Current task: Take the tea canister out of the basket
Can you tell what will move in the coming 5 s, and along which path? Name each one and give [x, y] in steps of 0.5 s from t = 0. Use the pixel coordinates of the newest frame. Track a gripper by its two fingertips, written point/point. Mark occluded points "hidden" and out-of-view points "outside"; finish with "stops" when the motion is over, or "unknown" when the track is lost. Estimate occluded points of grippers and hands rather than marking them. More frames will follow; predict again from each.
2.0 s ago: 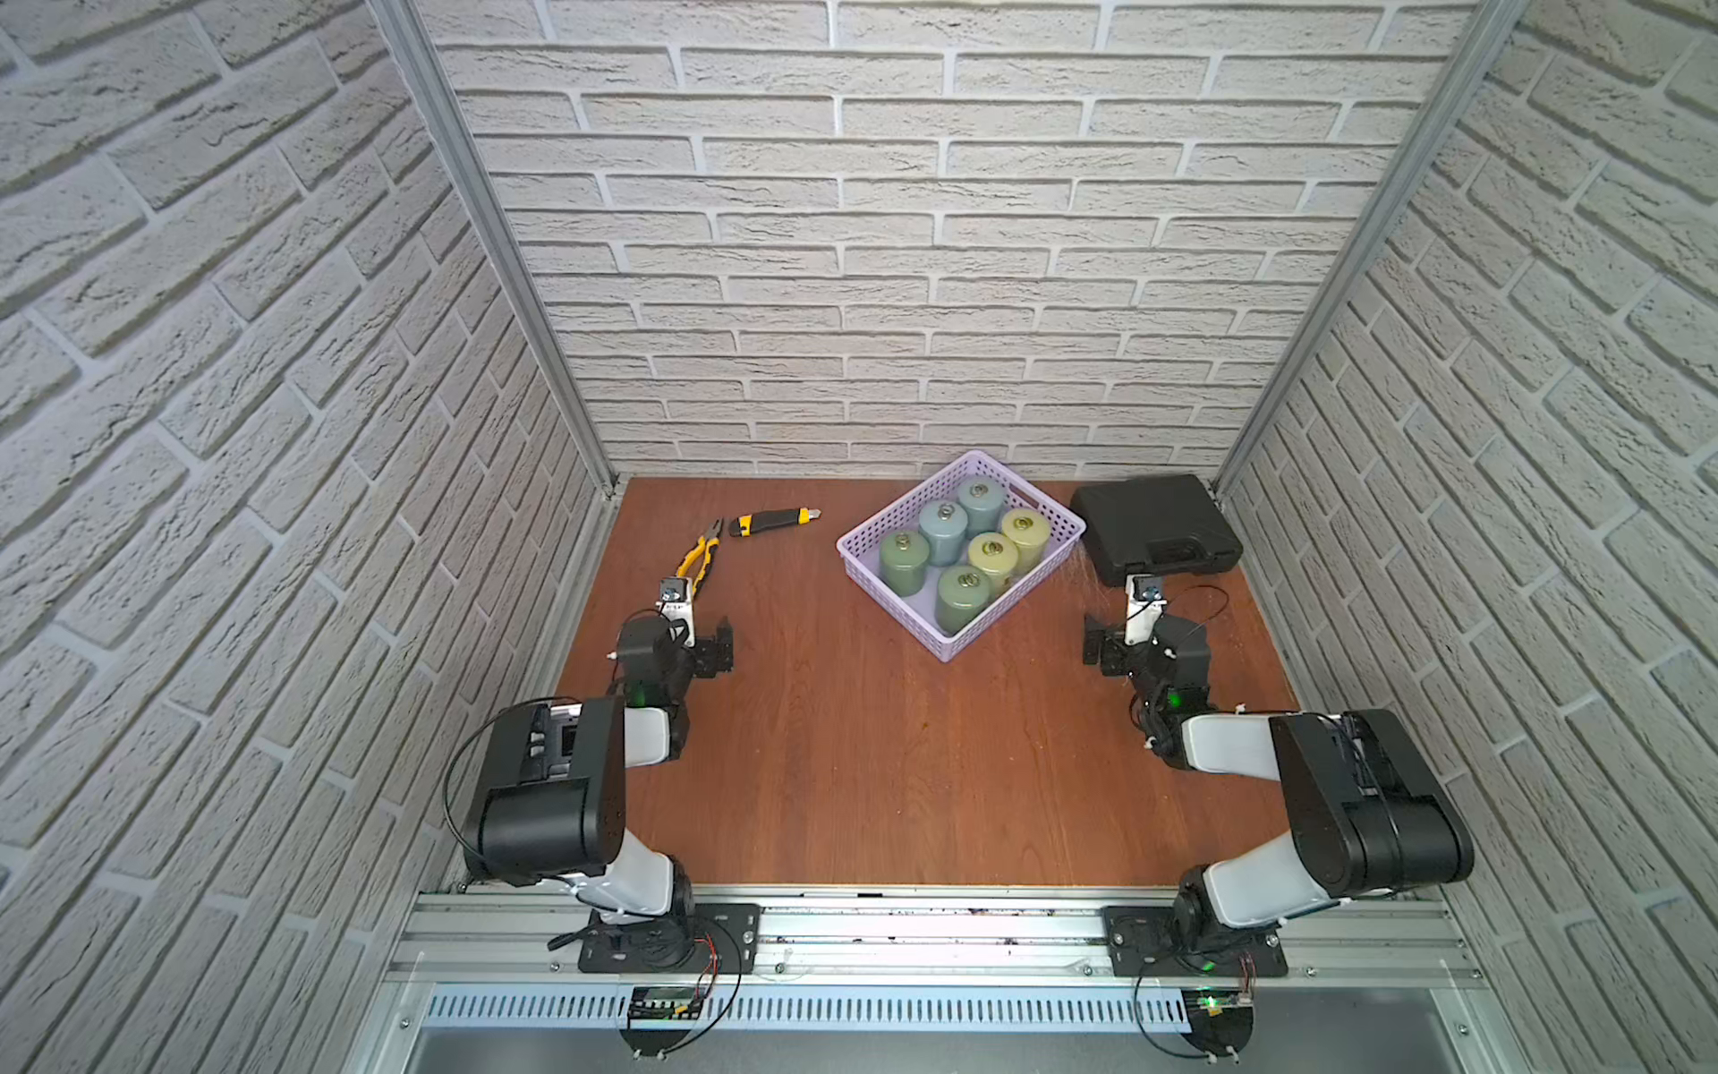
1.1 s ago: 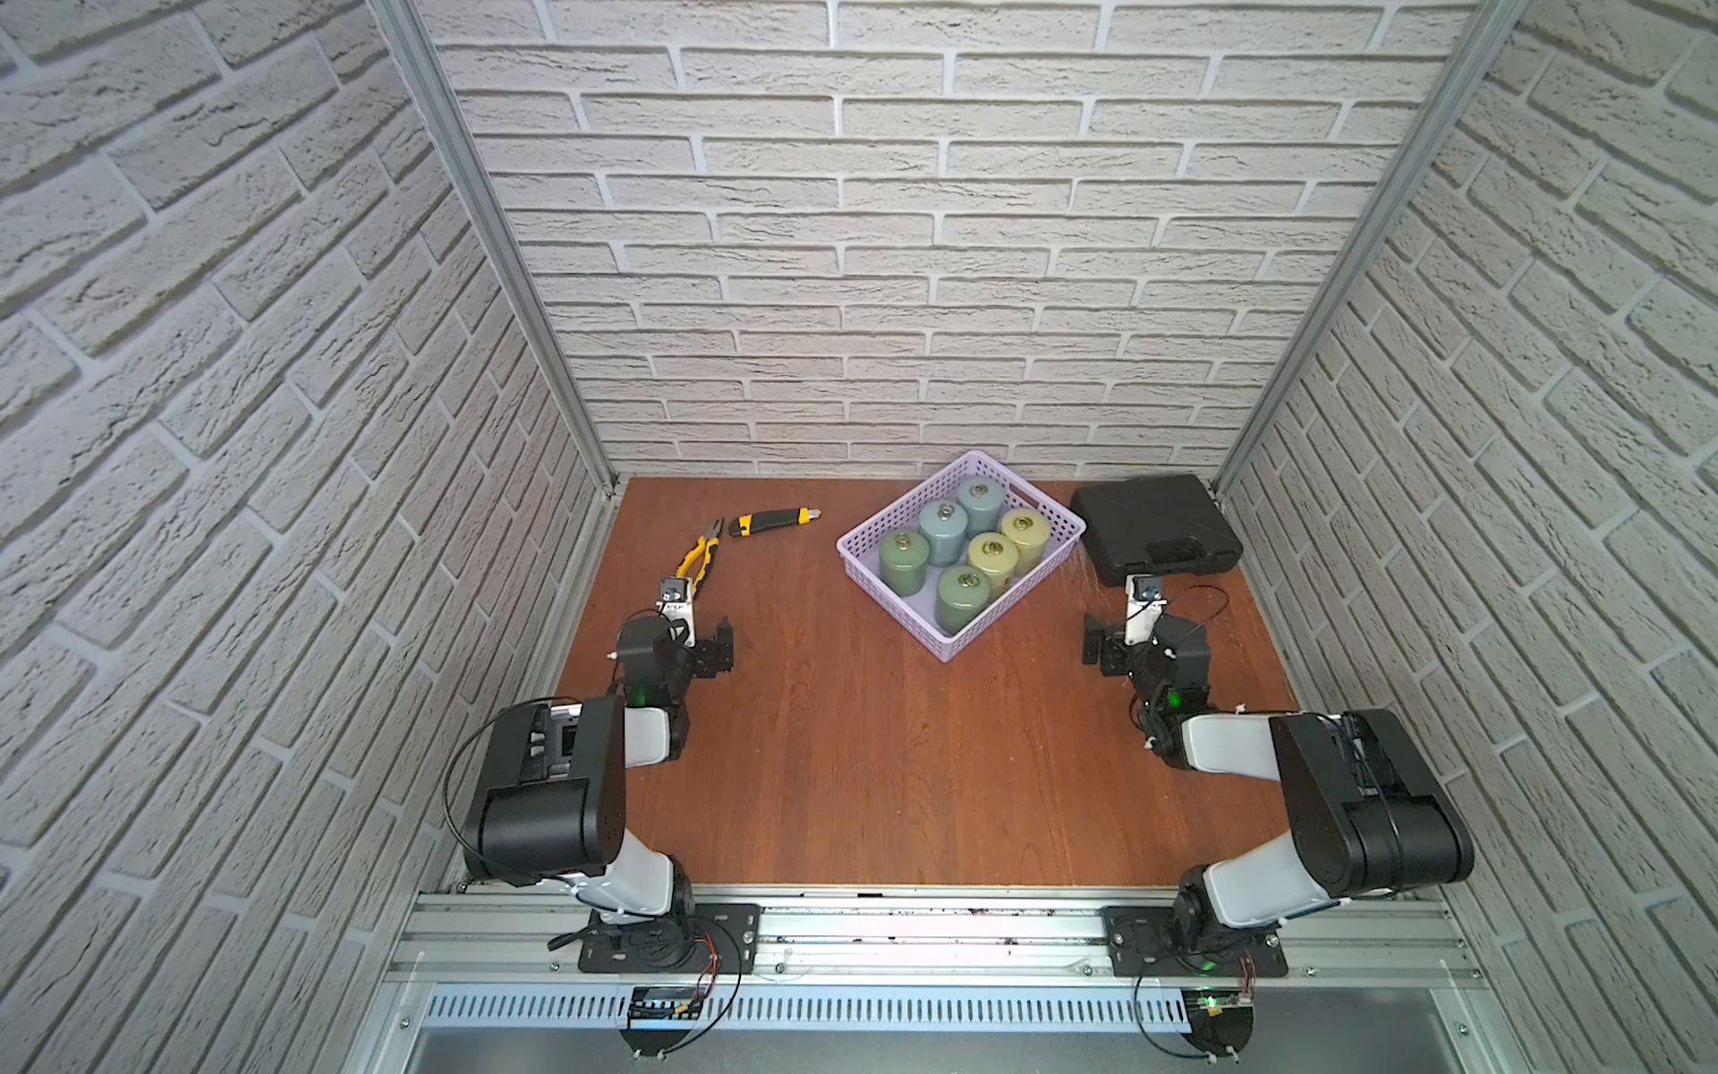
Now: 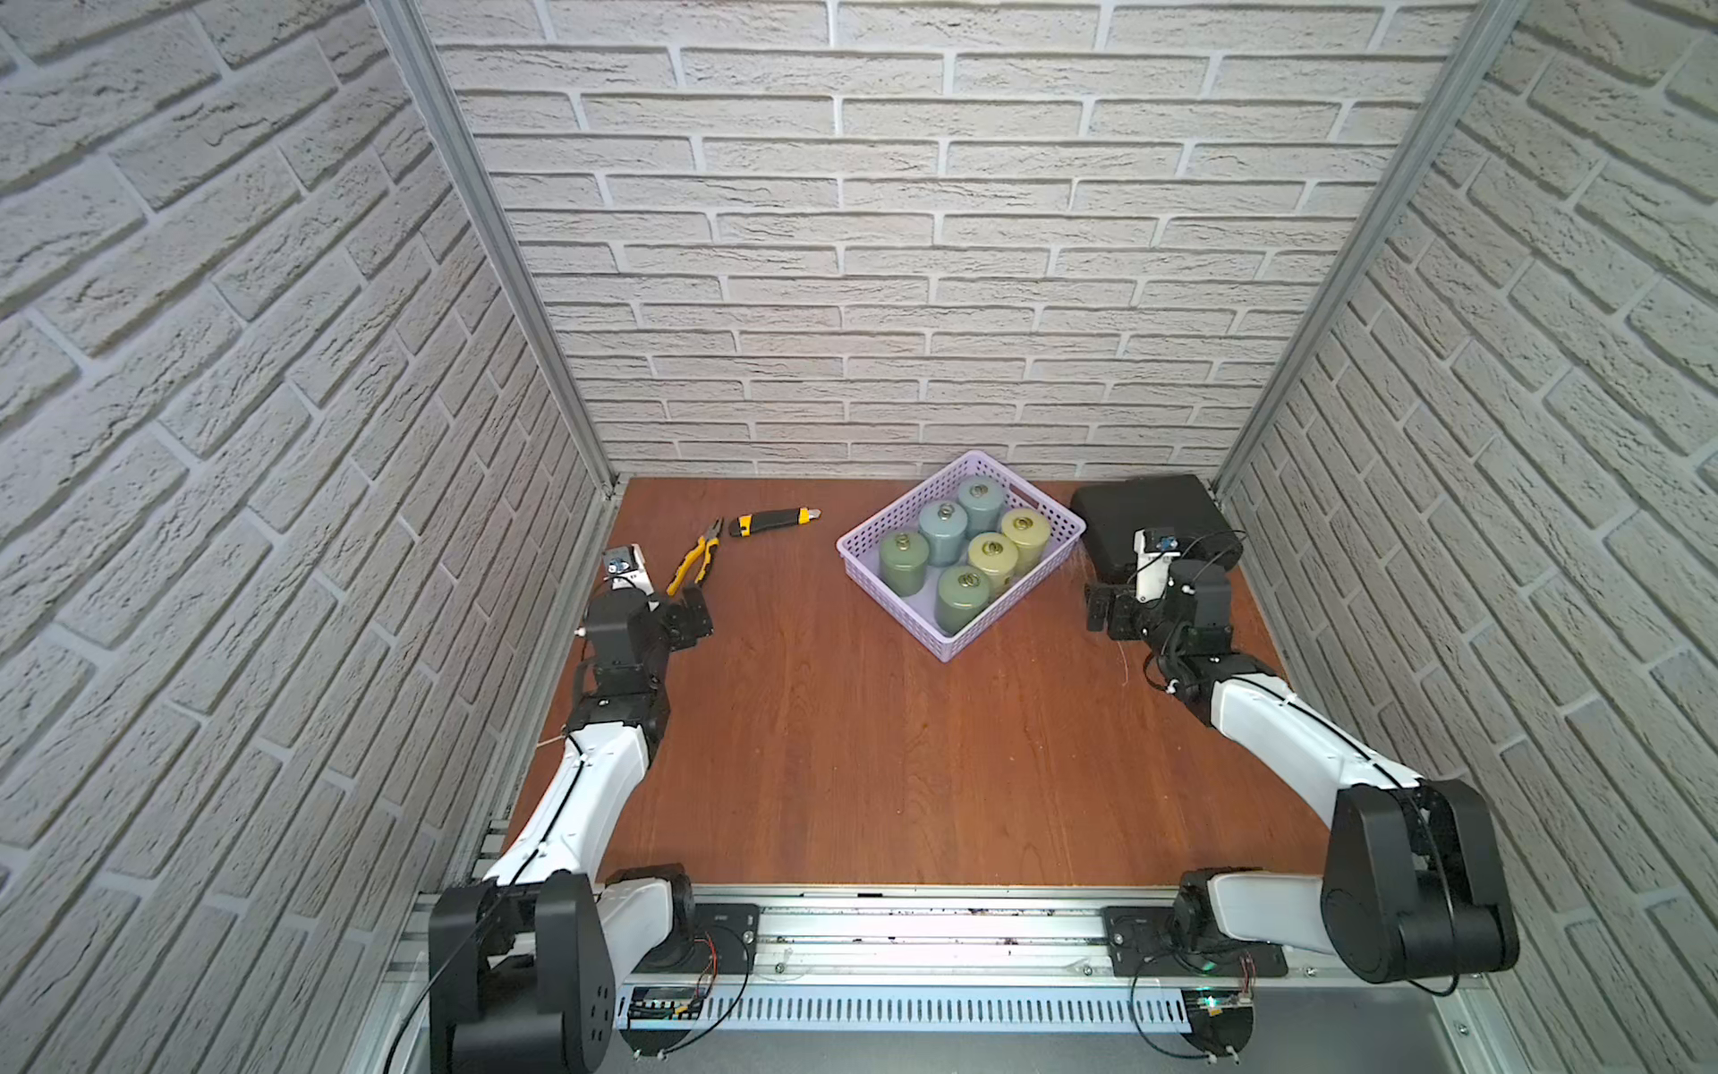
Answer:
yellow tea canister: [1023, 537] [1023, 537] [1023, 537] [1023, 537] [1023, 537] [1023, 537] [1023, 537] [1008, 567] [993, 588] stops
yellow tea canister: [991, 561] [991, 561] [991, 561] [991, 561] [991, 561] [991, 561] [988, 561] [960, 579] [942, 588] stops
green tea canister: [961, 596] [961, 596] [961, 596] [961, 596] [961, 596] [961, 596] [958, 596] [915, 596] [891, 599] stops
pale blue tea canister: [983, 507] [983, 507] [983, 507] [983, 507] [983, 507] [983, 507] [983, 507] [983, 525] [985, 542] stops
robot's left gripper: [624, 603]/[694, 586] [694, 624]/[757, 595] [771, 637]/[828, 600] [797, 627]/[849, 588] [807, 616]/[859, 577] [809, 620]/[860, 581] [803, 622]/[856, 584] [785, 625]/[838, 592] [791, 629]/[831, 609] [810, 609]/[838, 596] [829, 605]/[836, 602]
robot's right gripper: [1092, 584]/[1154, 586] [1081, 546]/[1136, 552] [1056, 526]/[1103, 533] [1055, 514]/[1091, 519] [1052, 502]/[1085, 507] [1053, 515]/[1075, 517] [1064, 524]/[1073, 524] [1052, 569]/[1060, 569] [1040, 600]/[1047, 602] stops

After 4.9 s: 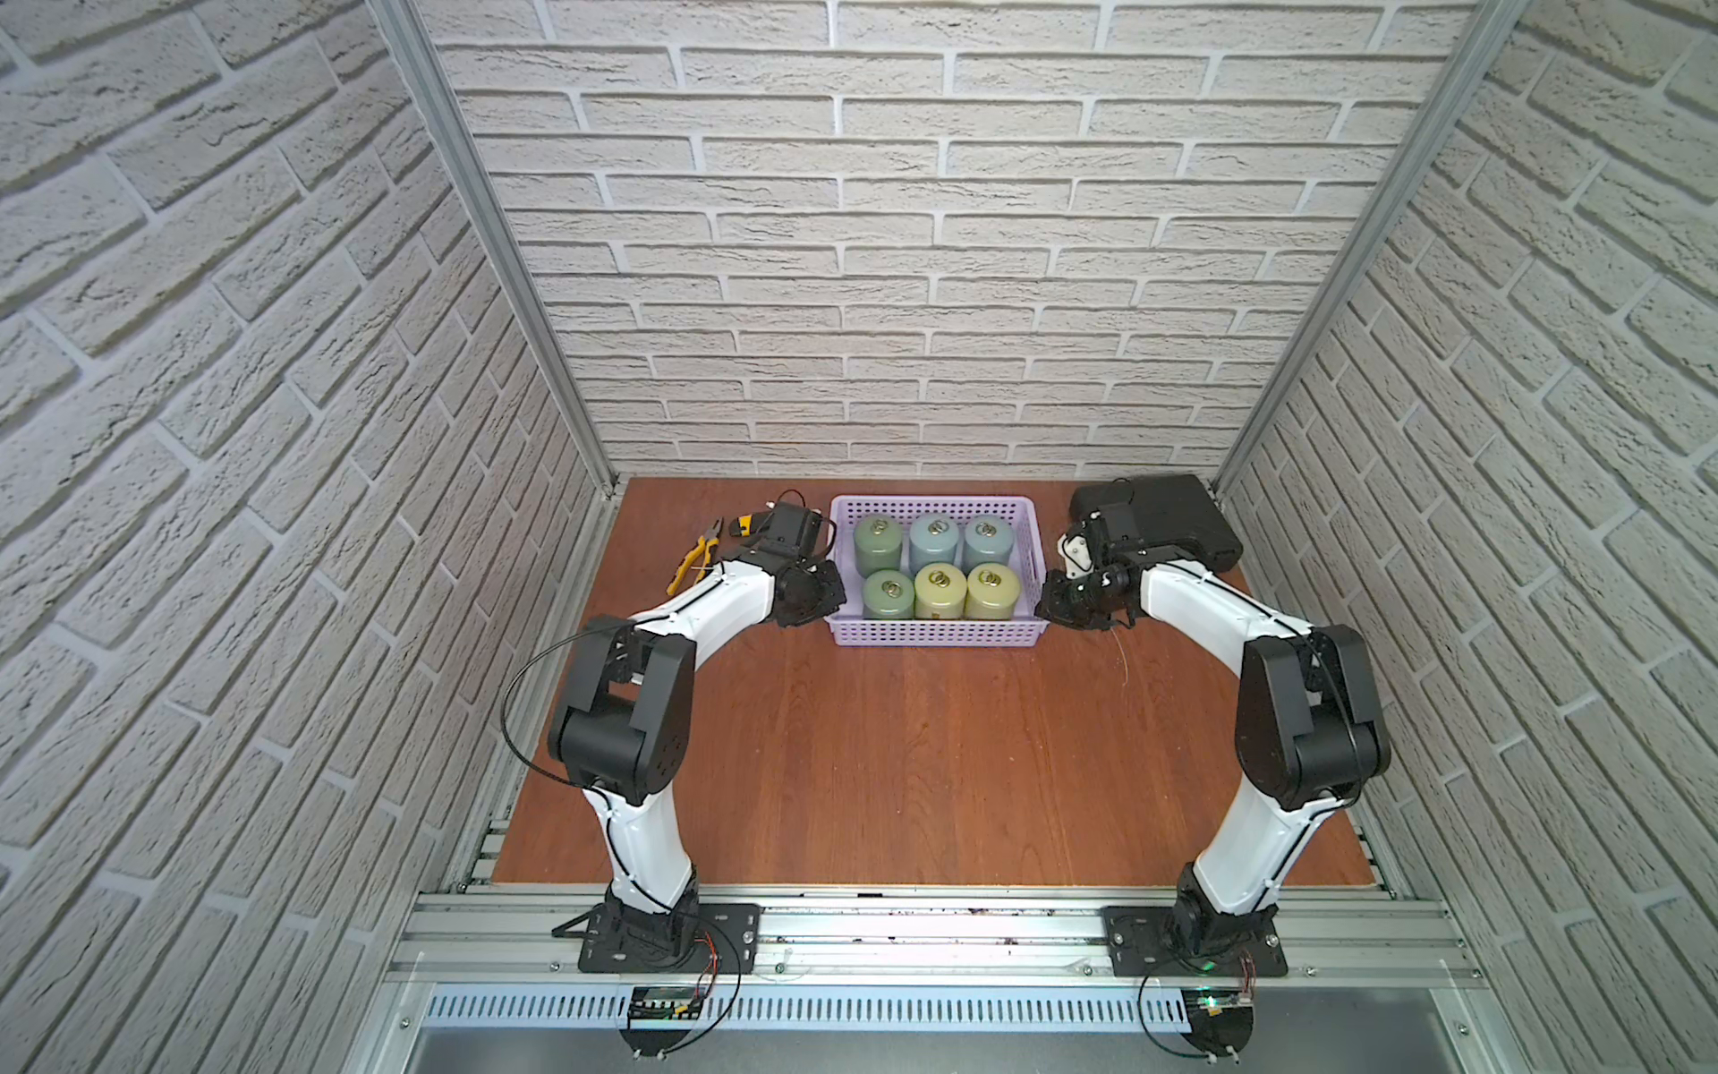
lavender plastic basket: [937, 572] [940, 577] [942, 604] [940, 619] stops
yellow tea canister: [991, 593] [996, 599] [1001, 628] [997, 645] stops
yellow tea canister: [940, 593] [942, 599] [945, 628] [943, 645] stops
green tea canister: [889, 599] [891, 604] [891, 631] [887, 648] stops
green tea canister: [878, 548] [883, 553] [883, 577] [879, 590] stops
pale blue tea canister: [934, 545] [940, 550] [942, 575] [938, 589] stops
pale blue tea canister: [988, 548] [993, 553] [996, 577] [994, 592] [993, 596] [993, 596] [993, 596] [993, 596] [993, 596] hidden hidden
robot's left gripper: [826, 606]/[836, 601] [829, 610]/[836, 608] [827, 640]/[835, 638] [821, 659]/[828, 656] [792, 662]/[826, 647] [751, 663]/[814, 638] [732, 683]/[799, 666] [718, 689]/[787, 675] stops
robot's right gripper: [1037, 610]/[1044, 612] [1042, 619]/[1049, 621] [1049, 649]/[1056, 651] [1047, 671]/[1054, 673] [1038, 660]/[1074, 668] [1028, 646]/[1086, 645] [1009, 647]/[1058, 618] [993, 662]/[1030, 620] [984, 666]/[1020, 625] stops

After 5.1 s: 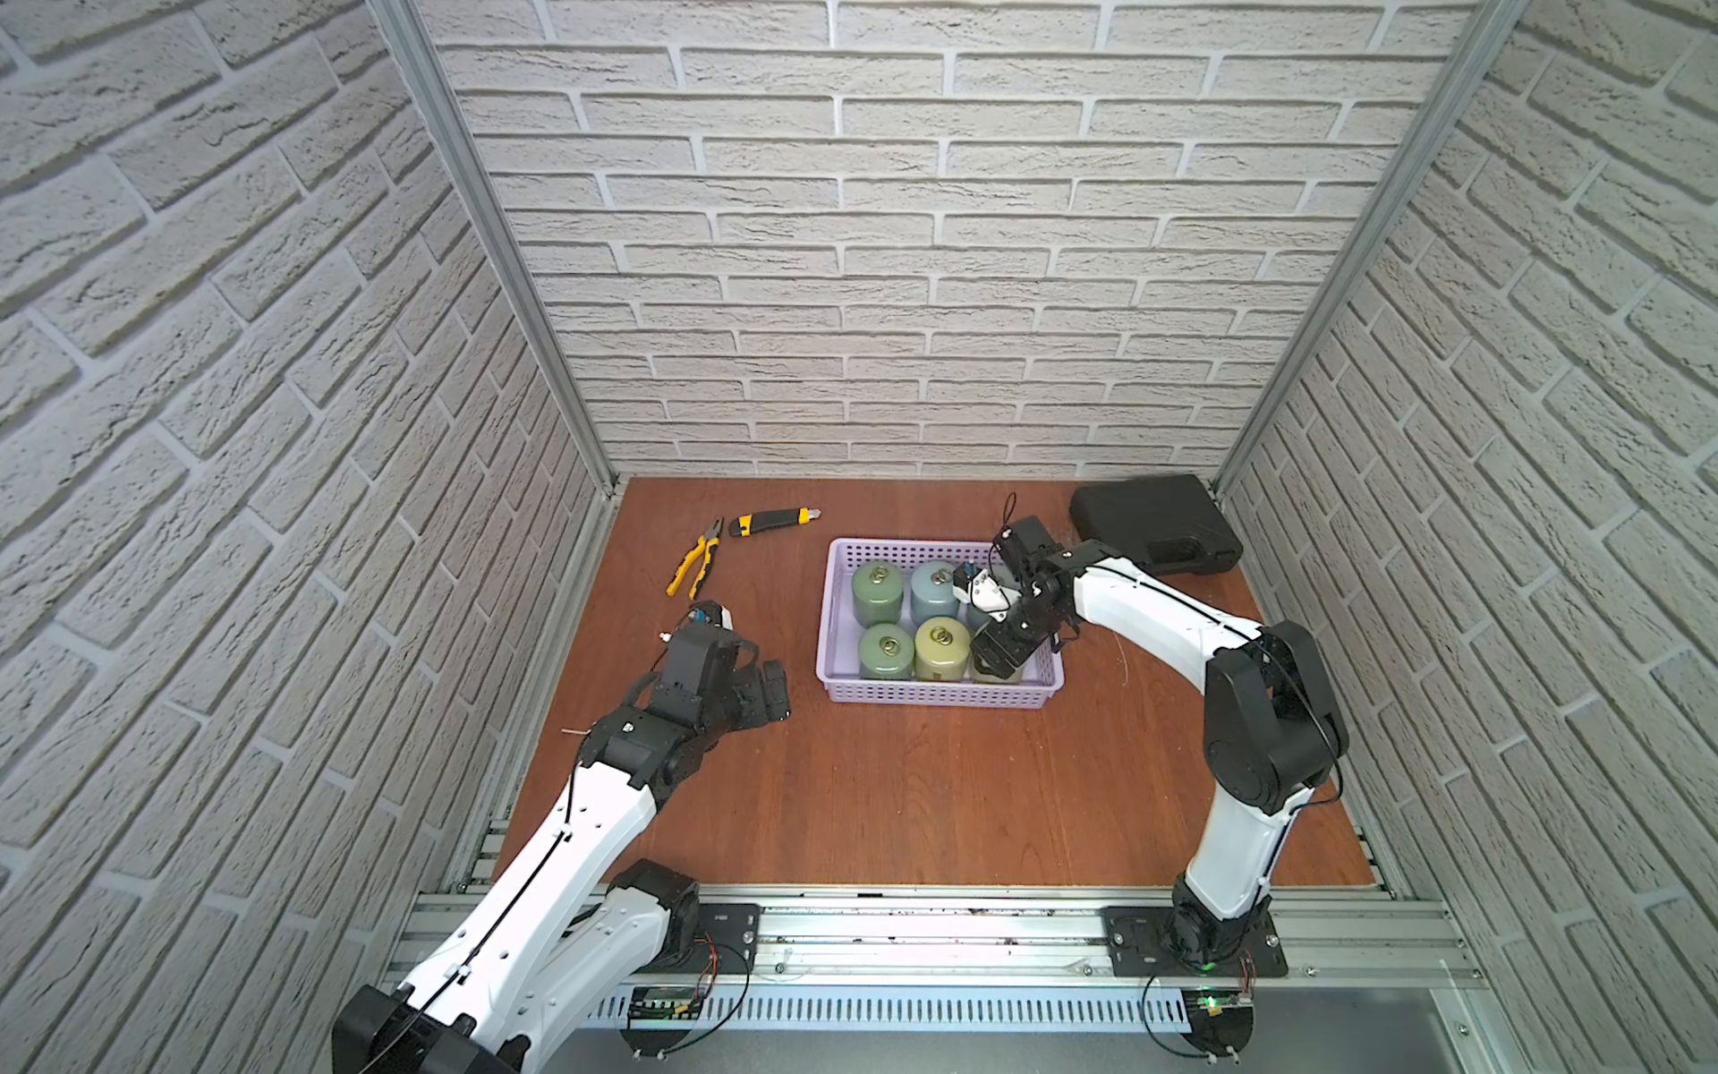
yellow tea canister: [996, 650] [1001, 647] [1009, 642] [988, 679] [966, 739] [949, 782] [942, 808] hidden hidden hidden hidden
robot's right gripper: [979, 665]/[1013, 631] [982, 644]/[1020, 613] [990, 638]/[1031, 607] [970, 681]/[1011, 641] [946, 748]/[985, 701] [933, 805]/[971, 752] [919, 842]/[956, 785] [919, 858]/[955, 801] [919, 862]/[955, 806] [913, 865]/[956, 801] [902, 844]/[949, 780]

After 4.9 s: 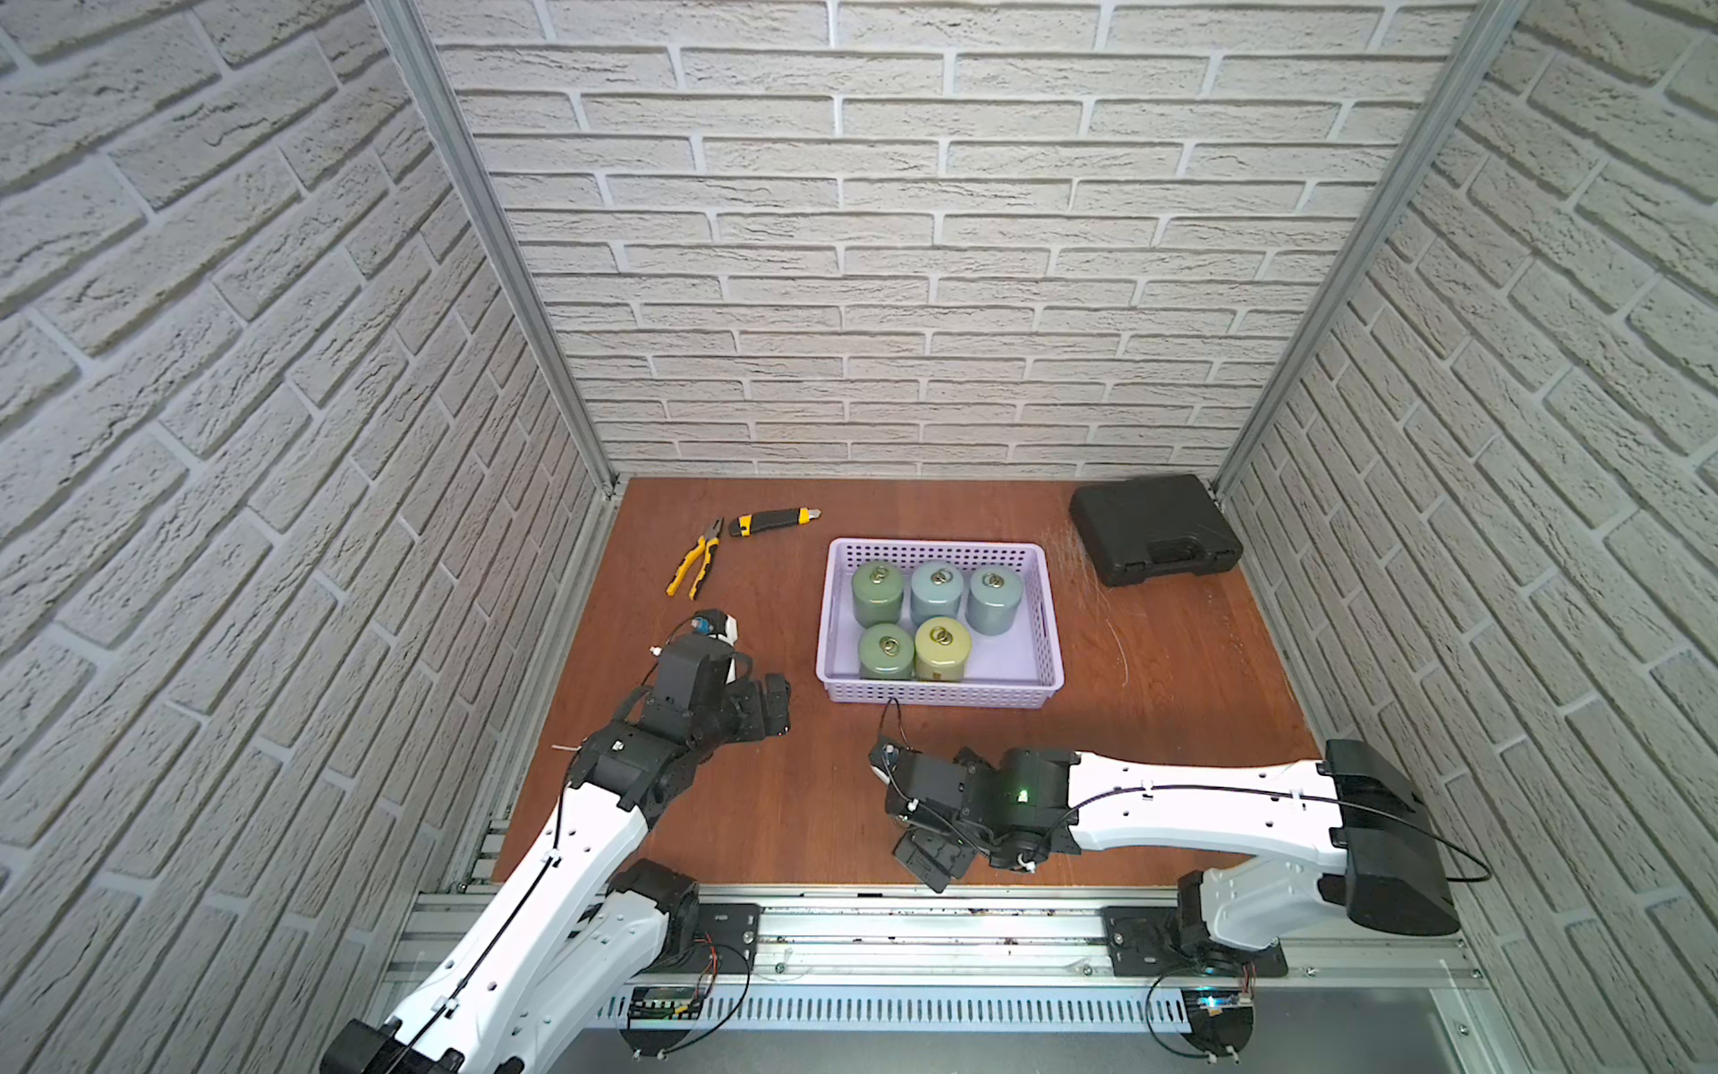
robot's left gripper: [718, 697]/[787, 689] [758, 655]/[827, 666] [818, 624]/[883, 650] [845, 625]/[905, 657] [856, 630]/[914, 662] [862, 636]/[919, 668] [865, 643]/[916, 672] [865, 644]/[915, 671] [861, 639]/[911, 665] [856, 627]/[908, 653] [846, 621]/[901, 648]
robot's right gripper: [904, 849]/[950, 785] [911, 783]/[970, 729] [974, 739]/[1042, 712] [991, 735]/[1062, 713] [998, 734]/[1069, 714] [1013, 738]/[1085, 718] stops

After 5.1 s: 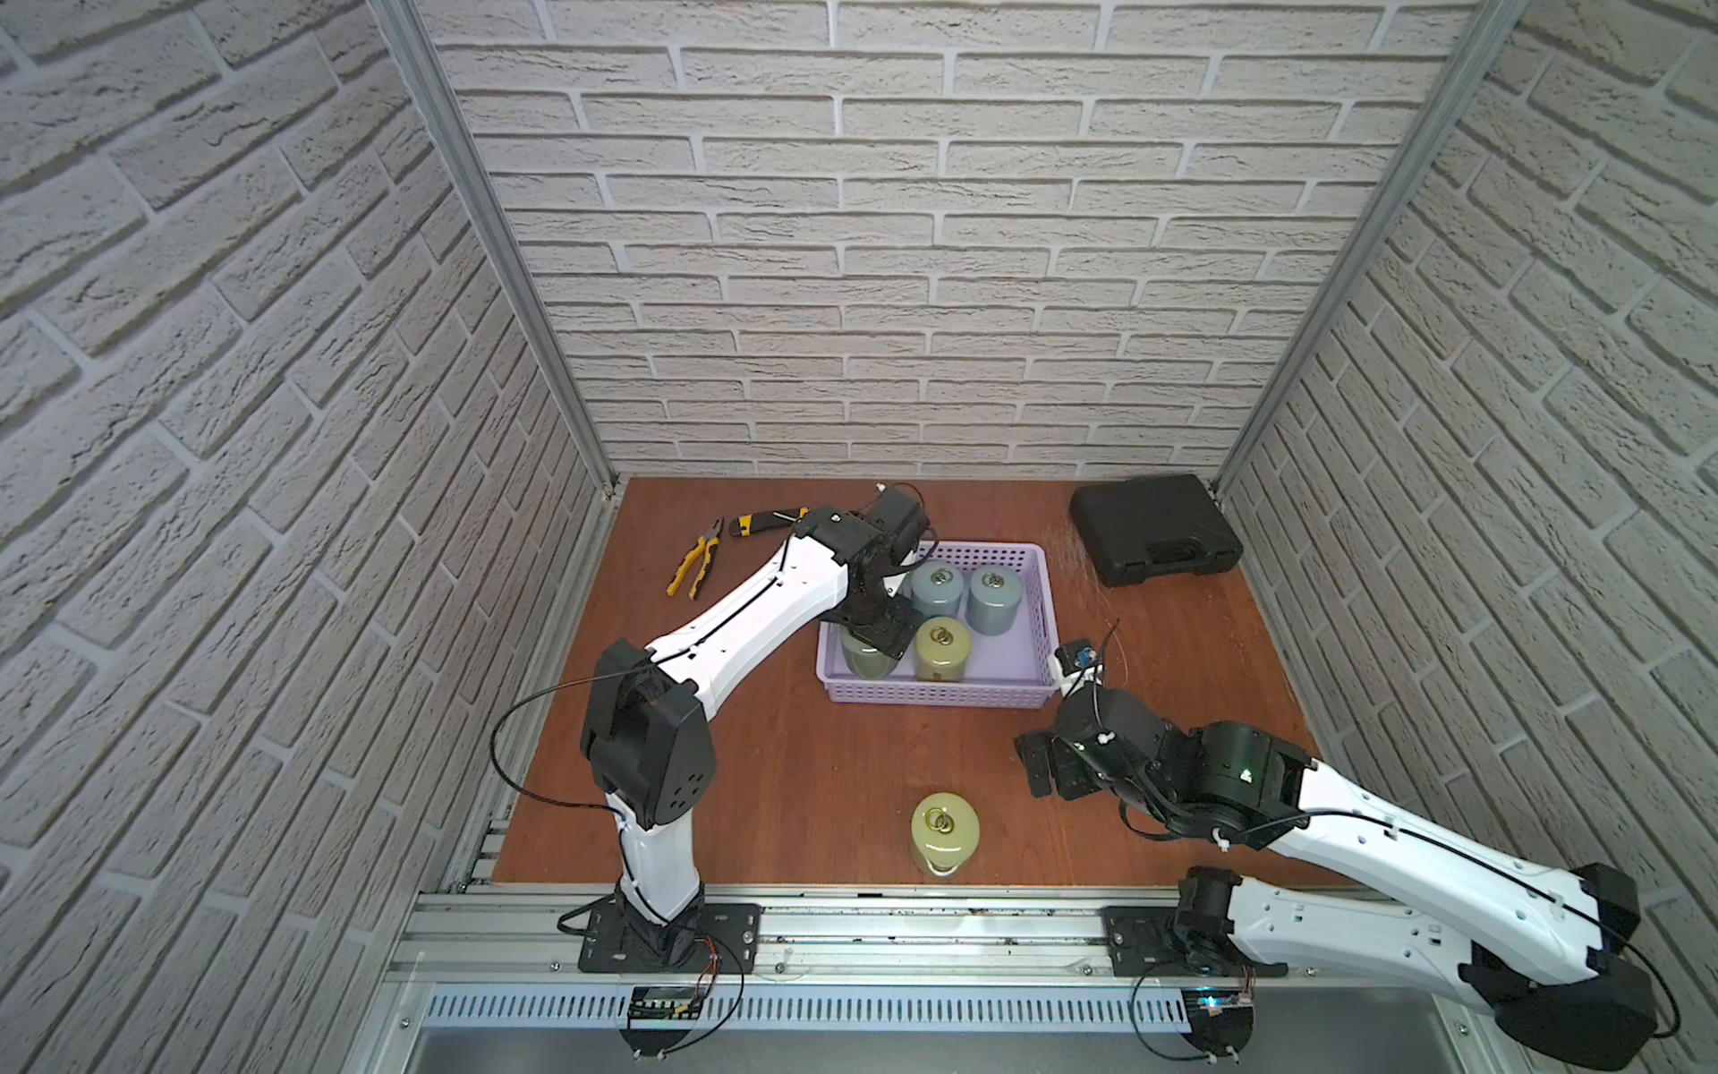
green tea canister: [870, 647] [867, 661] [856, 711] [856, 749] hidden hidden hidden hidden hidden hidden hidden
robot's left gripper: [844, 620]/[899, 647] [837, 631]/[896, 659] [830, 677]/[889, 711] [830, 723]/[887, 765] [831, 760]/[883, 810] [833, 782]/[879, 837] [842, 795]/[886, 852] [842, 805]/[884, 864] [843, 806]/[883, 865] [838, 803]/[885, 868] [835, 794]/[887, 857]

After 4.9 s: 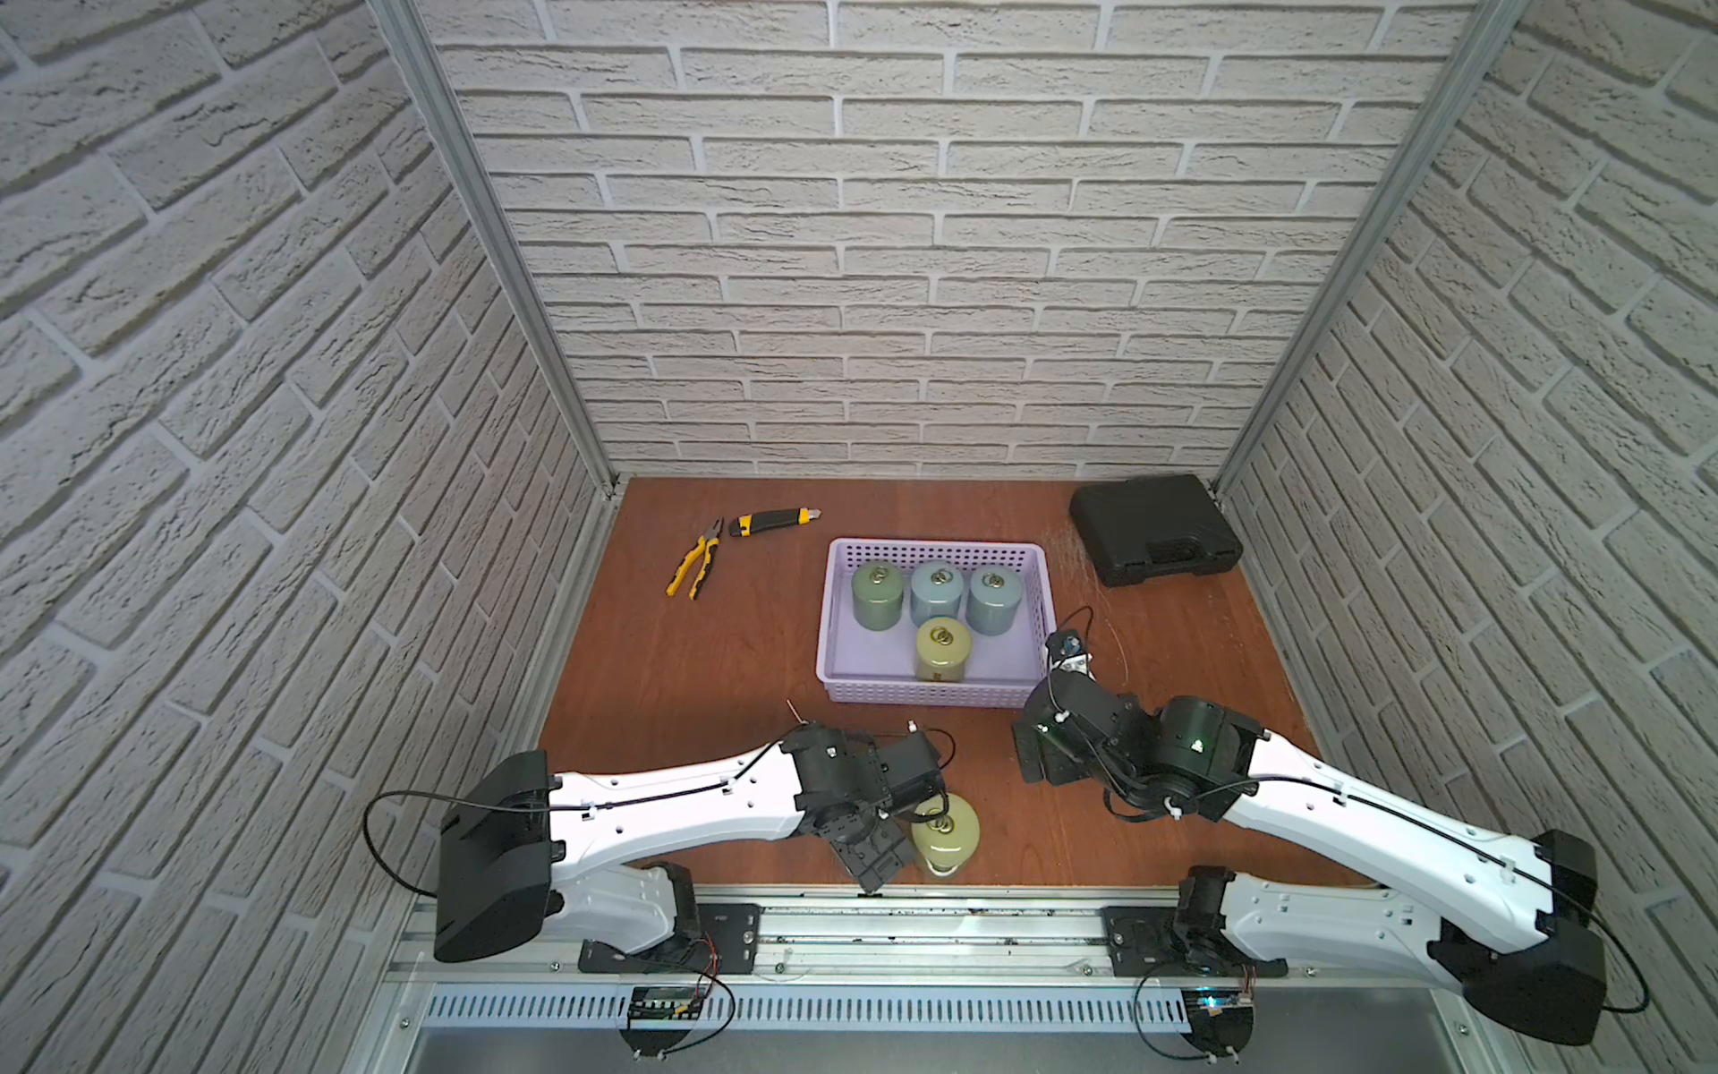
robot's left gripper: [836, 798]/[886, 861] [829, 778]/[885, 838] [793, 738]/[863, 776] [771, 708]/[846, 723] [737, 715]/[815, 719] [731, 714]/[808, 716] [723, 715]/[801, 715] stops
robot's right gripper: [1019, 731]/[1093, 715] [993, 714]/[1063, 694] [964, 697]/[1029, 672] [940, 677]/[1003, 655] [925, 661]/[987, 640] [915, 645]/[976, 627] stops

